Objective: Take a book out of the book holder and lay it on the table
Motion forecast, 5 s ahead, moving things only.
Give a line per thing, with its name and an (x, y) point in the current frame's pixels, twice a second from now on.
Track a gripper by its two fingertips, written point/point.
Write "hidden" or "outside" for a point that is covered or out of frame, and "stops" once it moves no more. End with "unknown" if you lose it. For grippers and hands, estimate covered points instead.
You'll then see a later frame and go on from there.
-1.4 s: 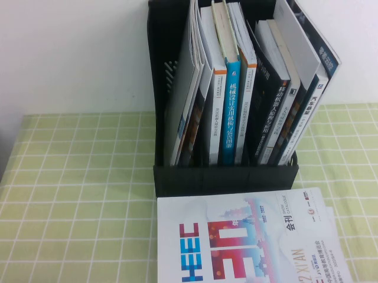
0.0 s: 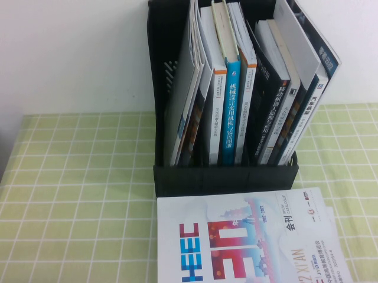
robot's left gripper: outside outside outside outside outside outside outside outside (15, 167)/(15, 167) (99, 124)/(99, 124) (174, 96)/(174, 96)
robot's right gripper: outside outside outside outside outside outside outside outside outside outside (294, 148)/(297, 147)

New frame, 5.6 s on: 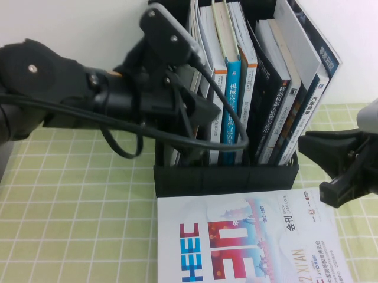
white and grey robotics brochure: (193, 88) (193, 88) (190, 86) (188, 85) (188, 85) (187, 85) (188, 83) (193, 84) (219, 120) (245, 157) (264, 190)
bundle of thin magazines: (181, 86) (174, 85) (161, 83) (156, 83) (156, 83) (155, 83) (152, 83) (151, 83) (152, 82) stops
white booklet with dark stripe: (187, 88) (185, 88) (177, 88) (174, 87) (174, 87) (173, 87) (171, 87) (171, 88) (175, 88) (180, 88) (184, 89)
robot's left gripper: (218, 112)/(218, 112) (201, 90)/(201, 90) (188, 75)/(188, 75) (186, 72)/(186, 72) (186, 71)/(186, 71) (185, 70)/(185, 70) (177, 67)/(177, 67) (163, 37)/(163, 38) (63, 15)/(63, 15) (6, 173)/(6, 173) (20, 261)/(20, 261)
robot's right gripper: (296, 142)/(300, 140) (281, 149)/(285, 146) (236, 168)/(242, 163) (189, 113)/(203, 105) (190, 117)/(208, 108) (178, 104)/(197, 96) (188, 100)/(191, 99) (192, 62)/(193, 62) outside (281, 152)/(281, 150) (254, 190)/(254, 188)

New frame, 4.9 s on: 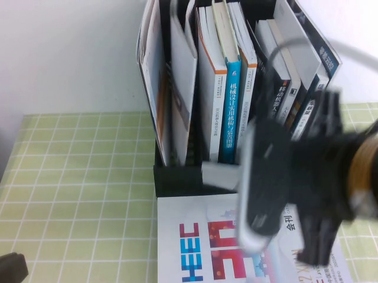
white and grey robotics brochure: (266, 186) (255, 209) (244, 232) (252, 238) (263, 240) stops
white booklet with dark stripe: (183, 88) (188, 89) (192, 90) stops
robot's left gripper: (20, 262)/(20, 262) (20, 261)/(20, 261) (17, 263)/(17, 263) (24, 270)/(24, 270) (31, 275)/(31, 275) (51, 267)/(51, 267) (55, 270)/(55, 270) (57, 273)/(57, 273) outside outside outside
robot's right gripper: (260, 169)/(260, 167) (193, 256)/(193, 254) (199, 248)/(200, 247) outside (201, 237)/(201, 232) outside outside outside stops

